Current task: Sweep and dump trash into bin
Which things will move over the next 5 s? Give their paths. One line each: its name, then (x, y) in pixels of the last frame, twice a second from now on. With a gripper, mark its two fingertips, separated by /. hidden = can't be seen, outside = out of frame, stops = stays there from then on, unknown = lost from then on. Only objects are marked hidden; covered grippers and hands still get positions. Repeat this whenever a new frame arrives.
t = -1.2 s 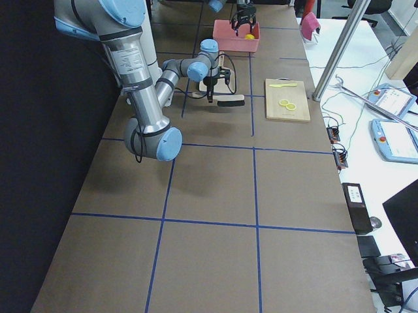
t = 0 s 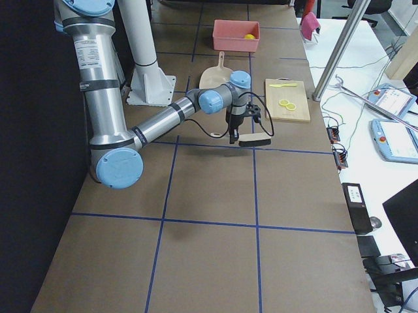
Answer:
beige hand brush with black bristles: (244, 138) (238, 154) (233, 170) (227, 181) (221, 192) (217, 195) (214, 192) (212, 190) stops
robot's right gripper: (231, 138)/(232, 142) (226, 156)/(227, 161) (218, 176)/(219, 181) (207, 191)/(208, 196) (206, 194)/(206, 199) (204, 191)/(203, 196) (202, 187)/(202, 193) (202, 185)/(201, 194) (207, 172)/(206, 190) (207, 188)/(208, 209) (207, 203)/(206, 227)

